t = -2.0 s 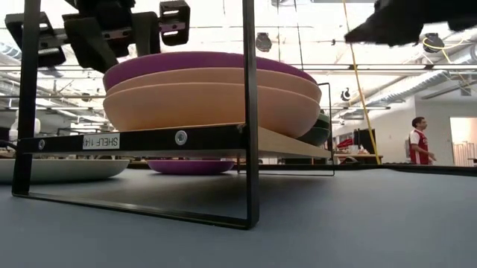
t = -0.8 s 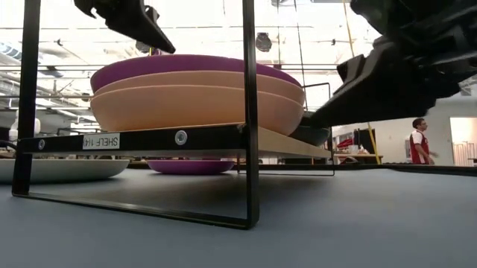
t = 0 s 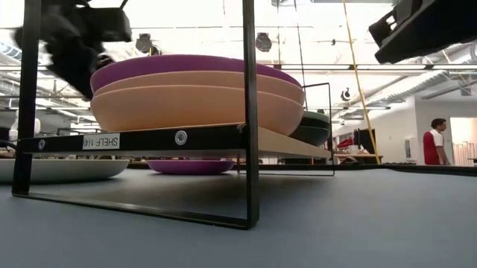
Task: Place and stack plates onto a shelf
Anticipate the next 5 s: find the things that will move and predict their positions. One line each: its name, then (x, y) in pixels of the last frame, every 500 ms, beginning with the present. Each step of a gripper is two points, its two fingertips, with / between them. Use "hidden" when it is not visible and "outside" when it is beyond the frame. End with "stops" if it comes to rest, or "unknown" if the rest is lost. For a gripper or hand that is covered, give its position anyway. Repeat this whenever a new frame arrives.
pale grey-green plate: (57, 170) (57, 170) (57, 170) (58, 169) (60, 169) (63, 157) (84, 97) (148, 22) (197, 2) (217, 6) (234, 10)
robot's left gripper: (114, 109)/(109, 108) (24, 97)/(5, 90) outside outside outside outside (37, 96)/(36, 96) (107, 23)/(107, 23) outside outside outside
robot's right gripper: (369, 63)/(369, 63) (380, 93)/(380, 93) (377, 86)/(377, 86) (377, 86)/(377, 86) (374, 78)/(374, 78) (366, 56)/(366, 56) outside outside outside outside outside

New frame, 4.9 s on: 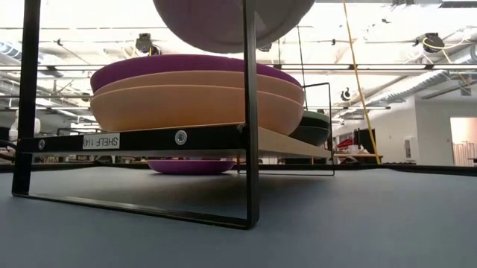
pale grey-green plate: (234, 10) (236, 8) (252, 10) (258, 13) (263, 26) (266, 49) (267, 74) (267, 84) (270, 99) (272, 109) (274, 112)
robot's left gripper: outside outside outside outside outside (183, 13)/(188, 1) (178, 22)/(182, 12) (178, 23)/(182, 14) (178, 23)/(182, 14) (178, 23)/(182, 14) (177, 29)/(181, 20)
robot's right gripper: outside outside outside outside (310, 12)/(310, 12) (306, 44)/(306, 44) (306, 83)/(306, 82) (299, 84)/(298, 84) (306, 108)/(306, 107) (306, 111)/(303, 110) (311, 99)/(302, 96)

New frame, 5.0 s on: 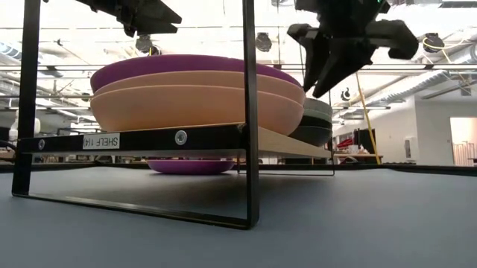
robot's left gripper: (177, 29)/(181, 20) (176, 32)/(180, 23) (176, 33)/(179, 24) (175, 34)/(179, 25) (175, 35)/(179, 26) (175, 36)/(178, 27) (170, 48)/(173, 43) (164, 82)/(162, 80) (164, 134)/(155, 140) (160, 161)/(147, 169) (157, 162)/(148, 169)
robot's right gripper: (311, 99)/(302, 96) (287, 75)/(286, 76) (281, 87)/(281, 87) (285, 97)/(285, 97) (290, 104)/(290, 104) (290, 104)/(290, 104) (291, 68)/(291, 68) (311, 33)/(311, 33) (317, 26)/(317, 26) stops

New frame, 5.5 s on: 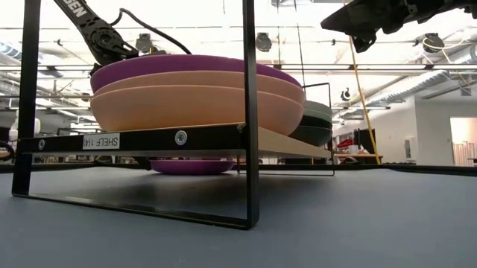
purple plate: (191, 166) hidden hidden hidden (187, 29) (184, 15) (187, 29) (181, 32) (182, 26) (183, 34) (185, 40)
robot's left gripper: (156, 164)/(149, 167) (154, 165)/(153, 166) (155, 151)/(154, 151) (145, 108)/(145, 109) (137, 74)/(136, 74) (117, 8)/(115, 9) (120, 64)/(118, 65) (106, 68)/(104, 69) (108, 61)/(106, 62) (106, 65)/(101, 67) (105, 61)/(98, 64)

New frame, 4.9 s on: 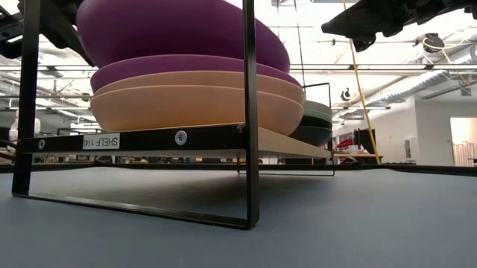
purple plate: (183, 41) (190, 36) (199, 51) (202, 66) stops
robot's left gripper: (102, 62)/(95, 65) (107, 57)/(100, 60) (131, 38)/(107, 49) (121, 12)/(94, 18) (150, 30)/(135, 24) (152, 47)/(148, 42) (148, 55)/(145, 50) (150, 53)/(147, 48) (156, 20)/(153, 14) (143, 2)/(143, 2) (141, 28)/(141, 28)
robot's right gripper: (319, 31)/(319, 31) (319, 31)/(319, 31) (319, 31)/(319, 31) (319, 31)/(319, 31) (315, 42)/(315, 42) (327, 89)/(327, 89) (315, 124)/(315, 124) (307, 129)/(307, 129) (333, 61)/(333, 61) (352, 19)/(352, 19) (366, 59)/(366, 59)

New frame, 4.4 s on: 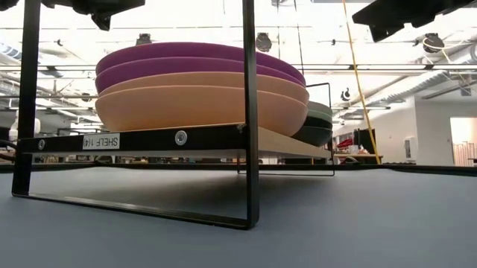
robot's left gripper: outside (142, 22)/(142, 21) (135, 53)/(135, 53) (130, 74)/(130, 74) (124, 77)/(124, 77) (119, 71)/(119, 71) (119, 69)/(119, 69) (119, 70)/(119, 70) (121, 70)/(121, 70) (115, 75)/(115, 75) (115, 53)/(115, 52)
robot's right gripper: (346, 22)/(346, 22) (363, 52)/(363, 52) (371, 72)/(371, 72) (381, 88)/(381, 88) (384, 90)/(384, 90) (390, 85)/(390, 85) (381, 69)/(381, 69) (382, 71)/(382, 71) (376, 71)/(376, 71) (373, 55)/(373, 55) (373, 53)/(373, 53)

